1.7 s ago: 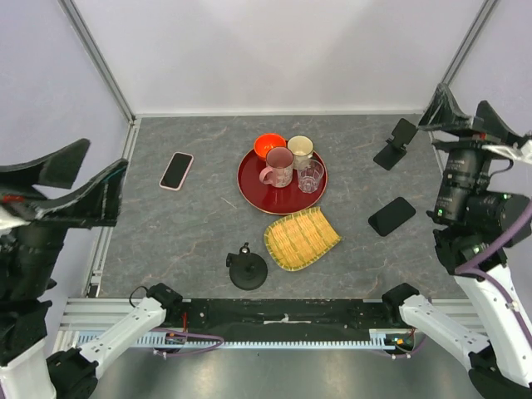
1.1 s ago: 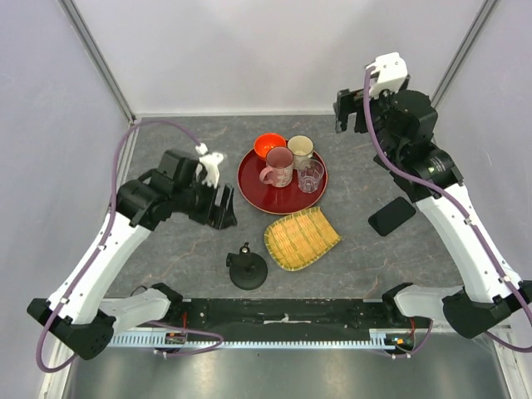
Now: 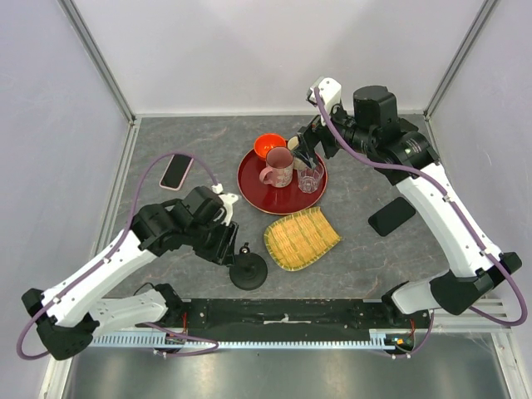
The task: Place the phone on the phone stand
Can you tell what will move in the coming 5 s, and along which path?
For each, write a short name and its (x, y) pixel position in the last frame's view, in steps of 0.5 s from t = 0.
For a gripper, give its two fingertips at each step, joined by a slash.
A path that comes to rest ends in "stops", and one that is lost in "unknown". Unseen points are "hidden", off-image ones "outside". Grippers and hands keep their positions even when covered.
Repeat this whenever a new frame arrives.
black round-base phone stand: (247, 267) (239, 257) (232, 235) (229, 224) stops
robot's left gripper: (224, 257)/(234, 261) (226, 252)/(226, 252) (213, 221)/(213, 221) (215, 220)/(215, 219) (204, 202)/(233, 197) (172, 151)/(196, 143) (161, 169)/(179, 157) (165, 172)/(182, 161) (165, 172)/(182, 161) (162, 169)/(180, 158) (165, 176)/(182, 164)
robot's right gripper: (292, 151)/(313, 127) (294, 149)/(316, 125) (295, 147)/(318, 124) (295, 141)/(319, 119) (294, 139)/(319, 117) (295, 146)/(316, 120) (295, 151)/(315, 122) stops

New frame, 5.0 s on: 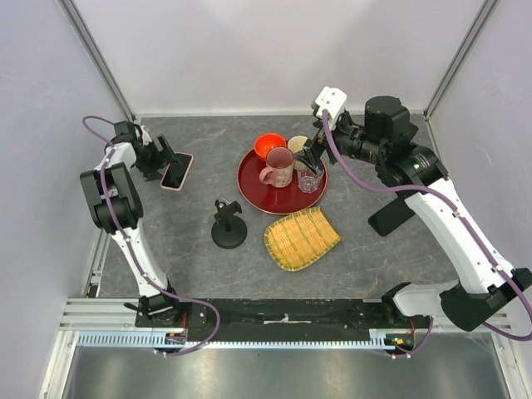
pink-cased phone: (177, 171) (178, 171) (179, 171) (180, 171) (175, 178) (175, 145) (179, 129) (187, 136) (191, 140) (218, 146) (262, 155)
robot's left gripper: (165, 176)/(182, 164) (175, 182)/(195, 173) (169, 175)/(190, 169) (171, 176)/(189, 170) (169, 181)/(187, 173) (160, 149)/(174, 132) (182, 146)/(184, 123) (189, 147)/(186, 123) (195, 153)/(191, 129) (189, 157)/(203, 147) (238, 141)/(251, 158)
robot's right gripper: (294, 154)/(313, 124) (295, 154)/(314, 124) (296, 155)/(314, 125) (296, 154)/(315, 124) (298, 147)/(320, 120) (290, 112)/(318, 96) (209, 143)/(227, 123) (190, 160)/(201, 149) (195, 148)/(197, 147) (231, 137)/(233, 135) (271, 158)/(271, 155)

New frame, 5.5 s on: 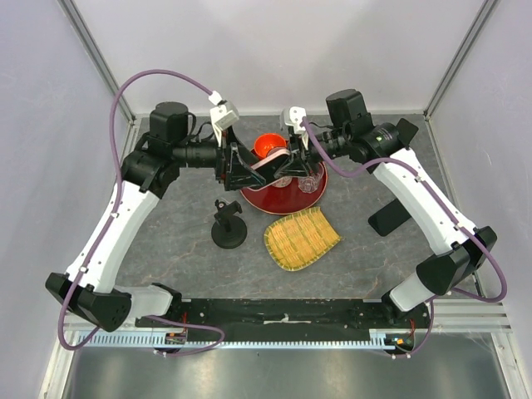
pink-cased phone: (268, 170) (263, 175) (257, 176) (258, 170) (258, 168) (258, 165) (267, 150) (290, 119) (280, 136) (269, 154) (262, 176)
robot's left gripper: (259, 162)/(265, 180) (264, 177)/(264, 177) (255, 179)/(255, 179) (253, 173)/(253, 173) (253, 172)/(253, 172) (254, 171)/(254, 171) (243, 149)/(254, 164) (208, 209)/(224, 209) (213, 228)/(223, 227) (215, 214)/(220, 214) (219, 210)/(223, 211)
robot's right gripper: (274, 174)/(274, 170) (276, 179)/(275, 173) (265, 157)/(263, 139) (262, 160)/(259, 146) (263, 163)/(259, 153) (261, 163)/(258, 156) (259, 152)/(259, 148) (291, 111)/(294, 109) (292, 117)/(295, 115) (271, 139)/(273, 136) (256, 175)/(257, 171)

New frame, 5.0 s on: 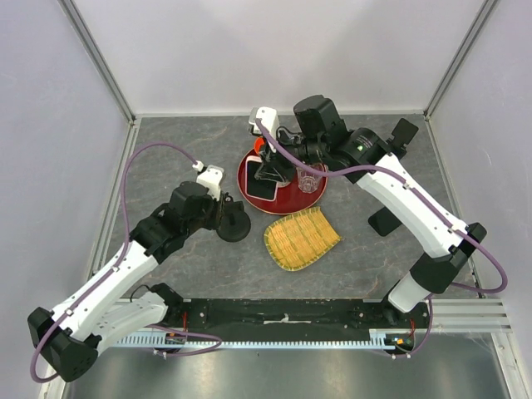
pink-cased phone: (262, 179) (266, 183) (259, 200) (251, 213) (243, 212) (233, 211) (229, 216) (227, 217) (228, 216) (225, 215) (222, 215)
robot's left gripper: (219, 209)/(223, 210) (206, 206)/(219, 209) (213, 208)/(213, 208) (212, 206)/(216, 207) (215, 203)/(215, 203) (219, 203)/(219, 203) (223, 205)/(223, 205) (224, 207)/(224, 207) (223, 206)/(223, 206) (211, 203)/(211, 203) (204, 206)/(204, 206)
robot's right gripper: (256, 175)/(257, 171) (261, 178)/(264, 176) (251, 197)/(252, 194) (244, 210)/(244, 206) (239, 210)/(239, 206) (225, 211)/(224, 207) (222, 220)/(221, 216) (223, 220)/(221, 216) (225, 218)/(224, 215) (229, 205)/(230, 202) (220, 206)/(222, 203)

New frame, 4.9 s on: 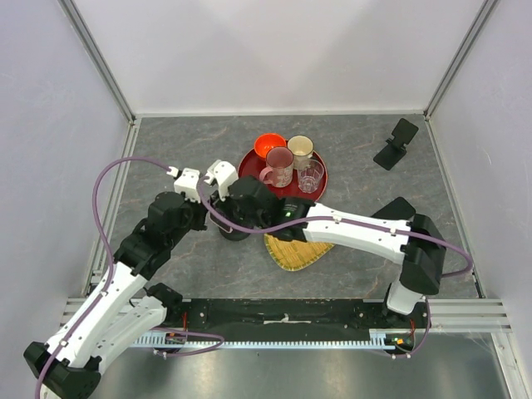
pink-cased phone: (222, 215) (223, 208) (224, 201) (226, 196) (230, 196) (230, 196) (230, 196) (230, 196) (230, 196) (228, 195) (222, 194)
black round-base phone stand: (233, 219) (234, 215) (235, 211) (236, 209) (237, 209) (237, 209) (237, 209) (237, 209) (237, 209) (234, 208) (227, 207)
robot's left gripper: (206, 205)/(206, 205) (196, 210)/(196, 210) (177, 209)/(187, 208) (177, 207)/(192, 206) (204, 191)/(229, 196) (222, 182)/(250, 192) (212, 180)/(242, 190) (214, 177)/(243, 187) (219, 179)/(245, 188) (219, 178)/(243, 186) (208, 179)/(233, 184)
robot's right gripper: (222, 204)/(225, 202) (210, 207)/(213, 205) (224, 189)/(226, 187) (228, 197)/(240, 186) (244, 189)/(262, 171) (283, 107)/(313, 92) (293, 117)/(323, 104) (298, 123)/(327, 108) stops

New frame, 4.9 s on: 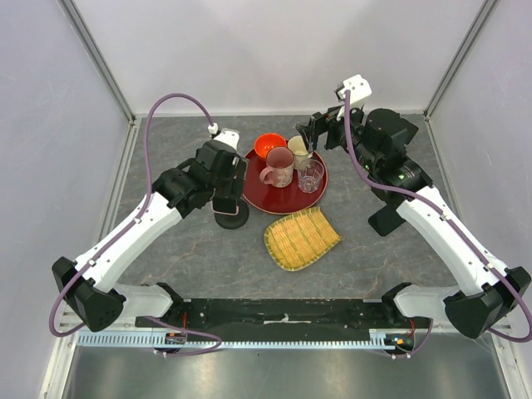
pink-cased phone: (226, 195) (189, 183) (163, 156) (153, 125) (154, 112) (158, 106) (160, 104) stops
black round-base phone stand: (231, 207) (194, 199) (169, 176) (157, 148) (161, 135) (168, 127) (173, 123) stops
robot's left gripper: (212, 179)/(237, 184) (164, 172)/(190, 169) (145, 130)/(169, 128) (139, 102)/(162, 103) (139, 87)/(161, 90) (145, 83)/(165, 88) (146, 86)/(165, 91) (145, 86)/(164, 88) (148, 85)/(169, 87) (143, 82)/(166, 82) (136, 102)/(157, 91)
robot's right gripper: (298, 124)/(328, 109) (299, 125)/(328, 110) (295, 128)/(323, 113) (291, 133)/(318, 118) (290, 136)/(316, 122) (288, 136)/(313, 123) (287, 137)/(312, 124) (286, 137)/(312, 124) (287, 137)/(312, 124) (286, 137)/(311, 124) (296, 129)/(324, 118)

